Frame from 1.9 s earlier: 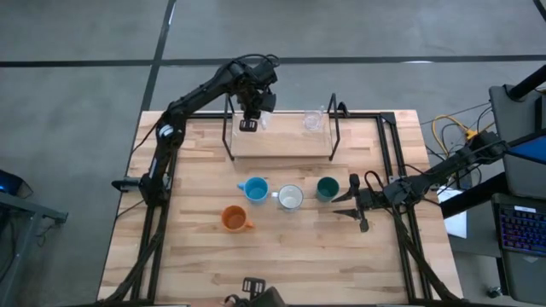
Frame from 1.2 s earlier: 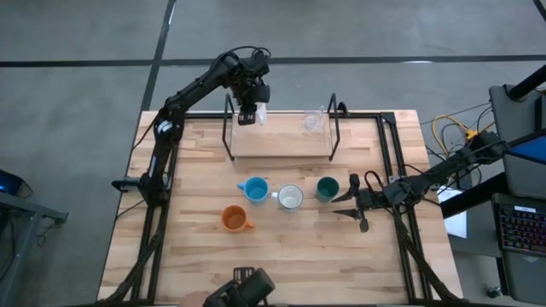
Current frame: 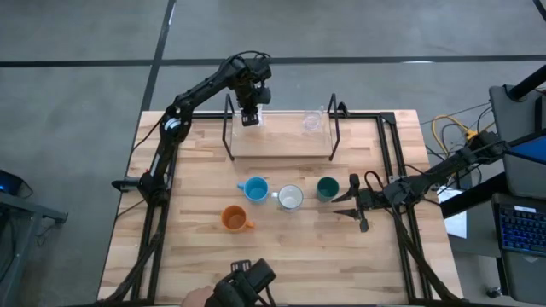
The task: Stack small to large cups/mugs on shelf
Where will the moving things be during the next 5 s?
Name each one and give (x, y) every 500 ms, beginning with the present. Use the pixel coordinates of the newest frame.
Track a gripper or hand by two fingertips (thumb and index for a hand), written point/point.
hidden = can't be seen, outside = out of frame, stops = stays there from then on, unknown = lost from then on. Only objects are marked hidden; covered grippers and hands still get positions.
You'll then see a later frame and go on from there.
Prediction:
robot's left gripper: (252, 117)/(252, 117) (255, 116)/(255, 116) (254, 120)/(254, 120) (255, 118)/(256, 122) (253, 110)/(255, 118) (256, 97)/(261, 108) (232, 105)/(239, 121) (213, 138)/(222, 150) (219, 165)/(226, 178) (224, 172)/(230, 184) (222, 172)/(229, 184)
robot's right gripper: (332, 210)/(331, 202) (332, 210)/(331, 202) (332, 210)/(331, 202) (332, 210)/(331, 202) (332, 210)/(331, 202) (332, 208)/(331, 199) (332, 184)/(334, 177) (328, 172)/(331, 164) (316, 177)/(317, 168) (298, 177)/(298, 168) (261, 164)/(261, 155)

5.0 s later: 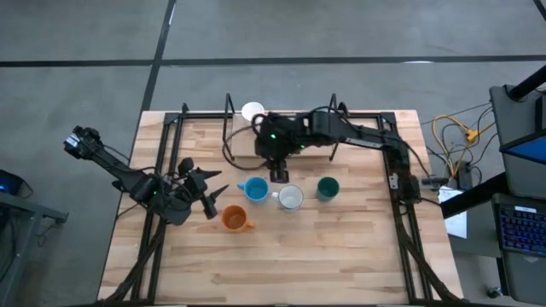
robot's left gripper: (222, 172)/(229, 184) (222, 175)/(228, 187) (222, 175)/(228, 187) (222, 176)/(228, 188) (220, 176)/(225, 188) (218, 177)/(223, 189) (218, 177)/(223, 190) (218, 177)/(223, 190) (219, 184)/(223, 197) stops
robot's right gripper: (261, 164)/(261, 155) (247, 164)/(247, 156) (242, 171)/(242, 163) (251, 197)/(247, 189) (257, 206)/(250, 195) (260, 210)/(253, 198) (262, 211)/(256, 201) (261, 230)/(253, 220) (261, 230)/(253, 219) (261, 219)/(253, 208) (255, 215)/(248, 205)

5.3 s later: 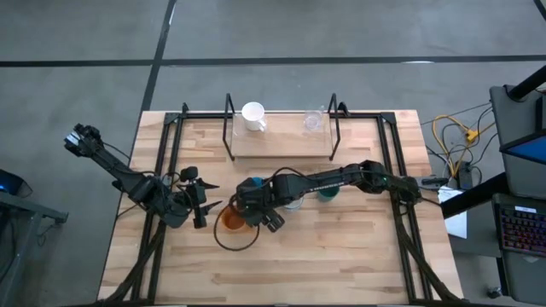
robot's right gripper: (256, 215)/(248, 204) (254, 215)/(246, 205) (257, 229)/(248, 220) (248, 230)/(238, 221) (248, 234)/(238, 225) (249, 233)/(239, 224) (257, 230)/(248, 221) (261, 227)/(252, 218) (262, 226)/(253, 216) (263, 230)/(254, 220) (260, 228)/(253, 222)

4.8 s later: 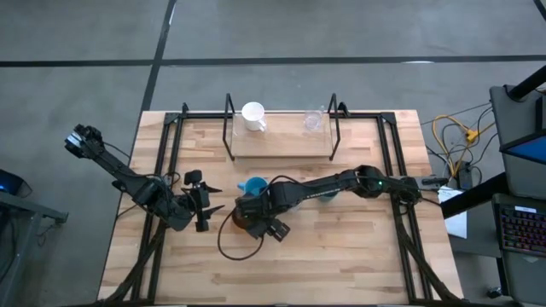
orange mug: (244, 217) (246, 217) (250, 218) (254, 215) (257, 206) (263, 178) (273, 142) (280, 139) (284, 134) (288, 125) (289, 119)
robot's right gripper: (262, 229)/(253, 221) (254, 225)/(254, 225) (270, 223)/(270, 223) (272, 225)/(272, 225) (270, 220)/(270, 220) (271, 182)/(271, 182) (280, 147)/(280, 147) (283, 145)/(283, 145) (289, 141)/(289, 141) (289, 128)/(289, 128) (289, 122)/(289, 122)

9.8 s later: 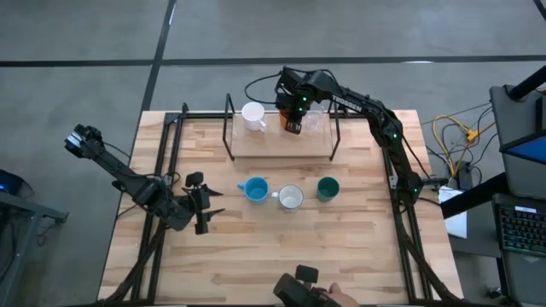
hand on the right: (326, 296)/(334, 285) (319, 291)/(331, 283) (324, 303)/(333, 298) outside outside outside outside outside outside outside outside
robot's left gripper: (223, 195)/(225, 208) (223, 195)/(225, 208) (223, 196)/(224, 209) (223, 193)/(225, 206) (223, 186)/(225, 199) (223, 185)/(224, 198) (227, 187)/(228, 199) (234, 198)/(234, 211) (240, 204)/(236, 216) (245, 194)/(240, 203) (247, 189)/(244, 197)
robot's right gripper: (289, 121)/(289, 119) (286, 119)/(288, 114) (282, 102)/(283, 96) (275, 112)/(277, 108) (271, 126)/(272, 122) (276, 137)/(277, 133) (285, 177)/(285, 168) (307, 216)/(305, 204) (321, 251)/(317, 238) (324, 266)/(319, 253) (328, 269)/(324, 256)

